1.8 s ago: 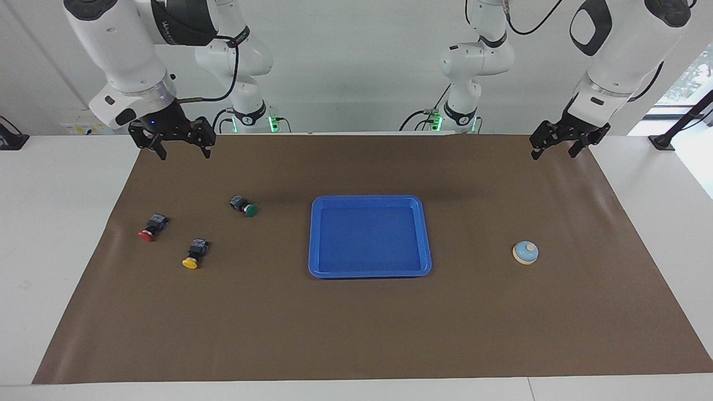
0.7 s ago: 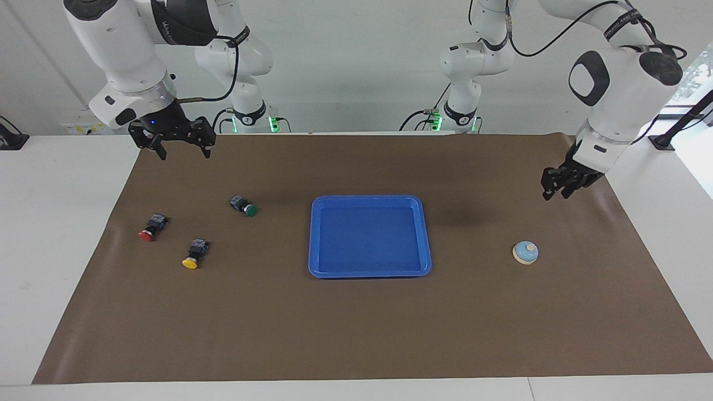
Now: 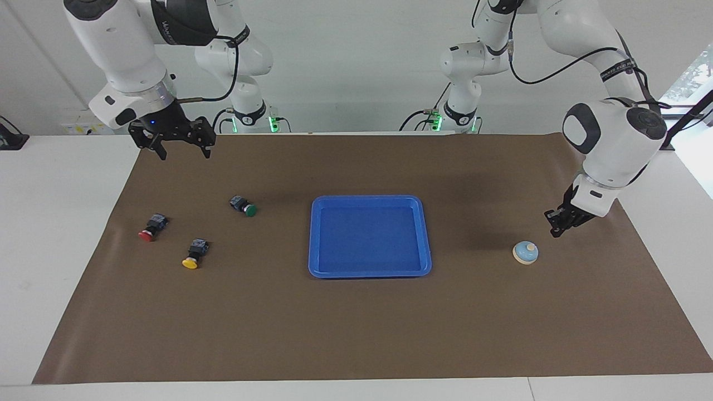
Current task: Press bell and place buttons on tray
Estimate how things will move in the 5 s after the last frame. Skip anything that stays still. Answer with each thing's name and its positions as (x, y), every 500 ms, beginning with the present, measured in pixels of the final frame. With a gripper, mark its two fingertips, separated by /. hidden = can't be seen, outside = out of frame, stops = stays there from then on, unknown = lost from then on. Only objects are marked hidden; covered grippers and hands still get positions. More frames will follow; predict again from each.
robot's left gripper: (557, 233)/(557, 233) (549, 246)/(549, 246) (541, 247)/(541, 247) (538, 249)/(538, 249) (543, 224)/(554, 222) (544, 170)/(577, 165) (542, 159)/(576, 156) stops
robot's right gripper: (165, 156)/(206, 155) (165, 156)/(206, 155) (165, 156)/(206, 155) (165, 156)/(206, 155) (165, 156)/(206, 155) (165, 156)/(206, 155) (161, 155)/(202, 154) (174, 151)/(214, 149) (196, 154)/(232, 145) (208, 168)/(238, 153) (214, 192)/(239, 176)

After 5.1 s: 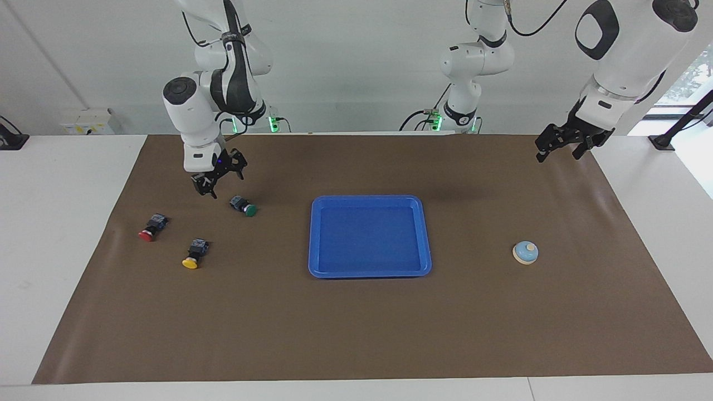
green push button: (243, 206) (243, 206) (243, 206) (243, 206) (244, 206) (242, 209) (250, 211) (281, 213) (300, 220) (334, 239) (338, 243)
robot's right gripper: (215, 197)/(240, 180) (225, 217)/(246, 198) (230, 217)/(251, 198) (232, 215)/(250, 197) (237, 212)/(247, 203) (237, 213)/(246, 204) (247, 215)/(259, 208) (282, 212)/(296, 207) (292, 216)/(306, 212) (333, 238)/(347, 236) (330, 244)/(344, 242)

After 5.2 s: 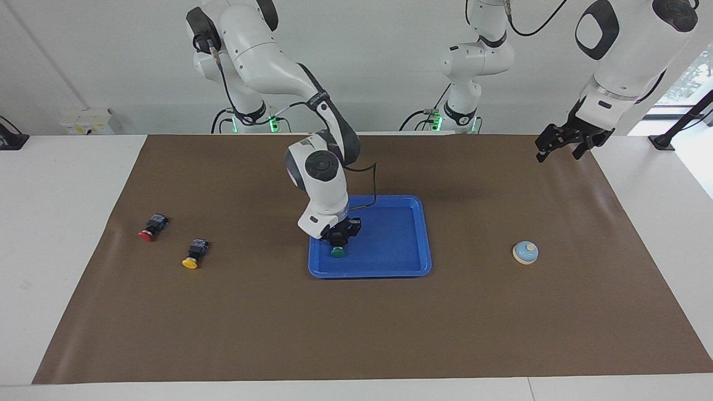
yellow push button: (195, 254) (195, 254) (195, 254) (195, 254) (195, 254) (195, 254) (194, 254) (194, 253) (214, 246) (277, 228) (341, 225)
robot's right gripper: (332, 243)/(345, 242) (327, 240)/(347, 238) (311, 231)/(343, 232) (237, 233)/(271, 239) (172, 239)/(205, 246) (177, 245)/(206, 252) (182, 247)/(208, 252) (190, 250)/(203, 252) (207, 240)/(221, 242) (274, 222)/(288, 224) (339, 218)/(353, 219)

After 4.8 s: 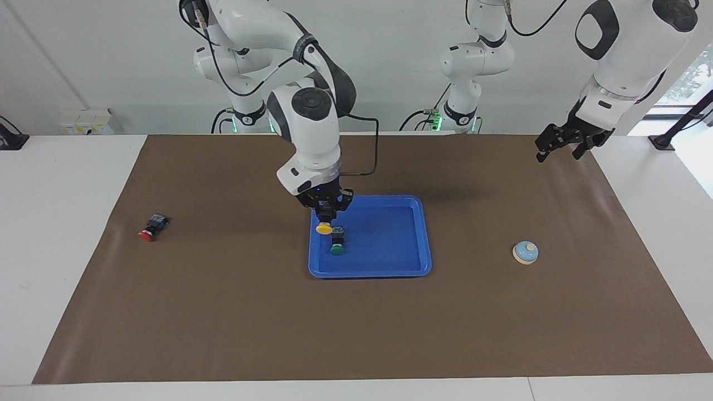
yellow push button: (324, 219) (366, 232) stops
robot's right gripper: (317, 215)/(331, 216) (361, 229)/(375, 230) (365, 232)/(378, 233) (356, 227)/(379, 231) (312, 219)/(344, 228) (212, 211)/(248, 218) (128, 214)/(163, 221) (130, 217)/(161, 225) (137, 221)/(164, 229) (146, 227)/(164, 231) (148, 227)/(161, 231)

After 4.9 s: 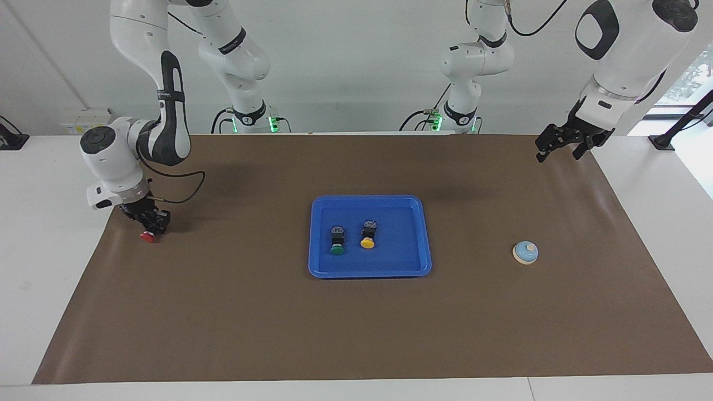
red push button: (153, 228) (159, 223) (242, 211) (314, 204) (367, 214) (397, 226) (399, 223) stops
robot's right gripper: (149, 228)/(161, 231) (155, 221)/(171, 224) (237, 213)/(253, 216) (311, 199)/(327, 201) (366, 216)/(381, 218) (391, 226)/(406, 228) (393, 224)/(406, 225) (386, 218)/(414, 220) (340, 215)/(372, 222) (238, 201)/(276, 204) (168, 177)/(209, 174)

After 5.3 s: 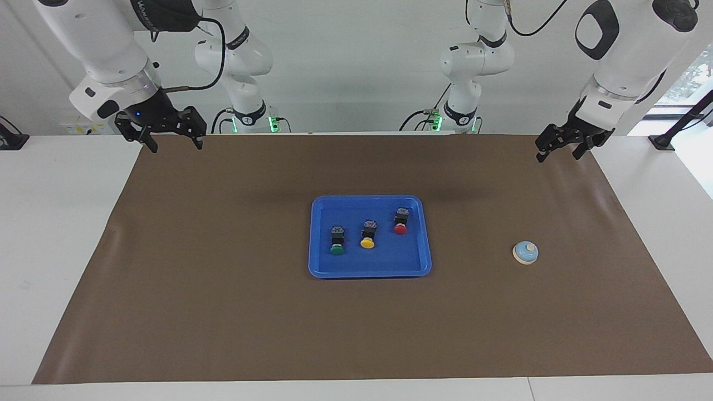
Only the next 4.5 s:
robot's left gripper: (542, 159)/(576, 155) (542, 159)/(576, 155) (542, 159)/(576, 155) (542, 159)/(576, 155) (542, 159)/(576, 155) (542, 159)/(576, 155) (542, 159)/(576, 155) (555, 170)/(568, 169) (557, 219)/(557, 219) (547, 239)/(547, 239)

